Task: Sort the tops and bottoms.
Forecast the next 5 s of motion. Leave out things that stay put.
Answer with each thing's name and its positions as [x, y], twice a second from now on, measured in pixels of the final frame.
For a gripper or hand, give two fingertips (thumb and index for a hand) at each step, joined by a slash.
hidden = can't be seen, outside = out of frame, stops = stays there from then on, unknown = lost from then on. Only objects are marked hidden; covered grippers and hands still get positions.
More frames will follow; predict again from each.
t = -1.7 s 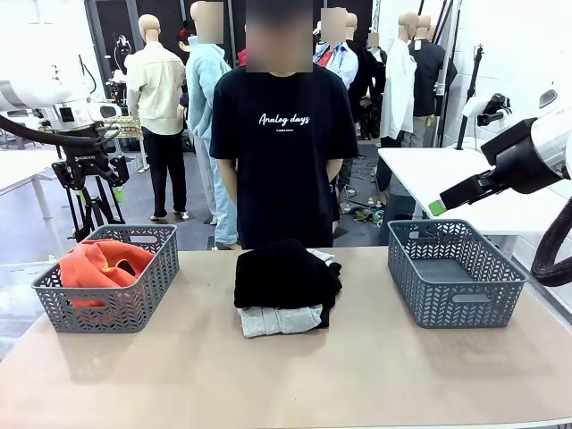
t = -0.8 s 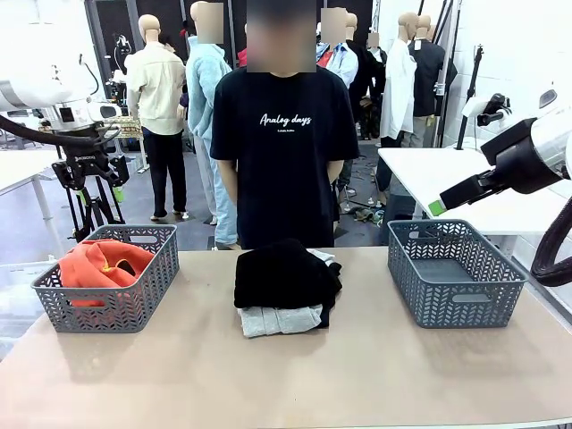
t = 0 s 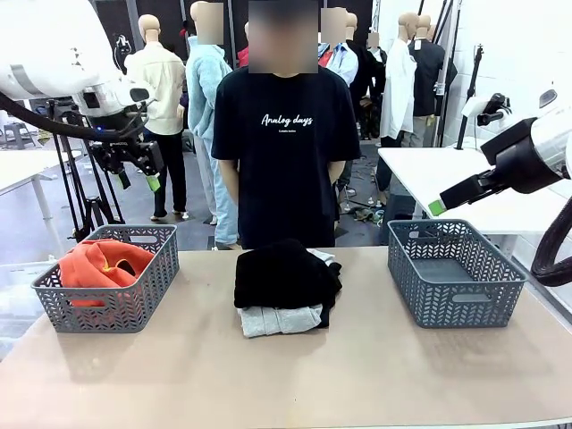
robot's left gripper: [155, 190]/[129, 188] [156, 186]/[130, 184] [175, 201]/[151, 198] [208, 232]/[188, 225] [207, 229]/[186, 222] [202, 213]/[180, 205] [202, 224]/[180, 215] stops
robot's right gripper: [467, 201]/[435, 210] [467, 201]/[435, 210] [467, 201]/[434, 210] [467, 201]/[434, 210] [467, 201]/[434, 210] [467, 201]/[434, 210] [467, 201]/[434, 210] [466, 192]/[433, 203] [409, 189]/[381, 197] [372, 192]/[346, 199] [371, 193]/[344, 202]

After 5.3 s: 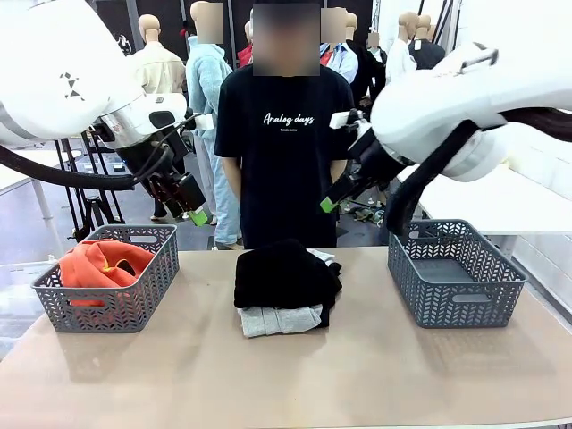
black garment: [285, 275] [285, 275] [285, 275] [285, 276] [283, 279] [283, 281] [282, 283] [281, 282] [280, 271] [280, 239] [285, 226]
robot's right gripper: [351, 198]/[326, 208] [322, 213]/[301, 221] [322, 209]/[301, 217] [310, 232]/[291, 242] [299, 243]/[281, 251] [294, 257]/[277, 262] [288, 261]/[274, 268] [282, 261]/[277, 264] [273, 235]/[272, 236] [271, 174]/[270, 174] [273, 180]/[271, 181]

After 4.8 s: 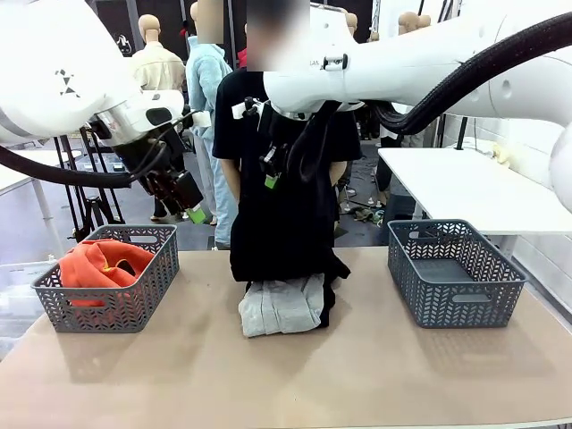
black garment: [282, 236] [290, 210] [287, 195] [285, 180] [284, 183] [282, 188] [284, 186] [283, 187] [284, 187] [284, 187] [284, 180]
human hand on the right: outside outside outside outside outside outside outside [428, 164]/[436, 167] [423, 168]/[433, 175] [418, 172]/[431, 183] [413, 173]/[427, 186]
robot's right gripper: [273, 184]/[271, 185] [277, 139]/[275, 141] [275, 95]/[274, 96] [268, 80]/[266, 81] stops

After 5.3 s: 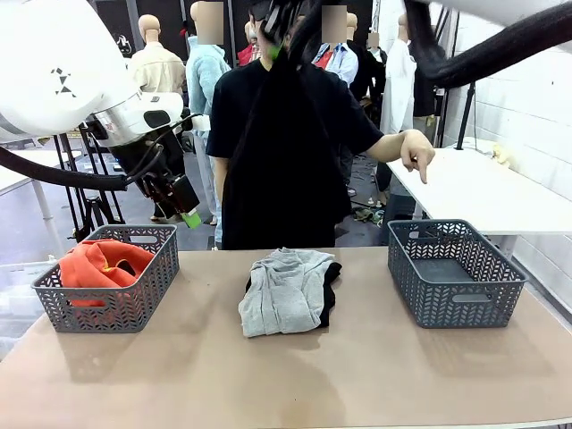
black garment: [284, 170] [412, 110] [456, 100] [405, 117] [505, 168] [463, 195] [493, 188] [477, 218] [471, 243] [466, 254] [462, 258]
human hand on the right: [411, 171]/[425, 183] outside outside outside [408, 173]/[423, 188] [357, 221]/[366, 225] outside outside outside outside outside
robot's right gripper: [281, 48]/[279, 50] outside outside outside [492, 66]/[489, 67] [476, 87]/[474, 88] [480, 82]/[478, 82] [472, 125]/[470, 125] [457, 178]/[455, 178] [461, 203]/[459, 204] [444, 215]/[442, 215]

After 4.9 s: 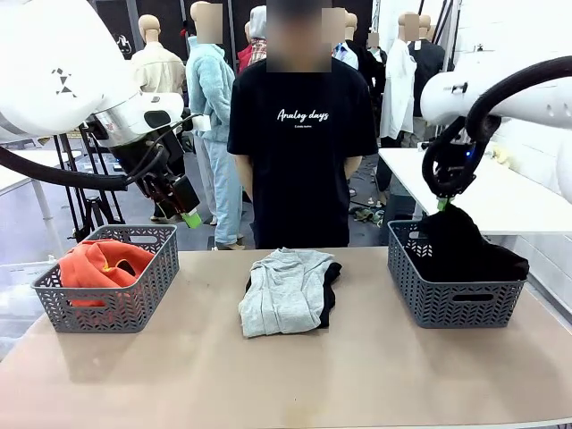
robot's right gripper: [446, 210]/[444, 210] [444, 240]/[442, 240] [445, 242]/[439, 242] [453, 228]/[430, 231] [457, 222]/[425, 225] [457, 222]/[426, 225] [457, 222]/[426, 225] [457, 222]/[426, 225] [457, 222]/[426, 225] [461, 205]/[431, 213] [423, 195]/[405, 208]

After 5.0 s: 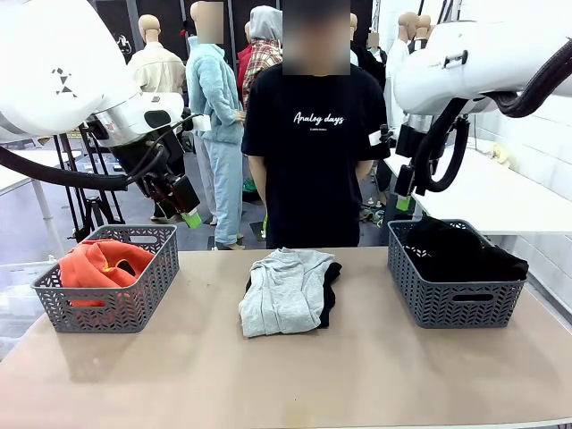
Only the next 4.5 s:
robot's left gripper: [196, 225]/[175, 215] [196, 225]/[175, 215] [196, 225]/[175, 215] [196, 225]/[175, 215] [196, 225]/[175, 215] [196, 225]/[174, 215] [196, 225]/[174, 215] [210, 224]/[190, 215] [257, 245]/[237, 237] [255, 243]/[234, 236]
robot's right gripper: [423, 195]/[405, 208] [417, 196]/[401, 211] [374, 199]/[361, 212] [340, 173]/[333, 185] [343, 165]/[337, 179] [352, 162]/[345, 176] [398, 166]/[392, 179] stops

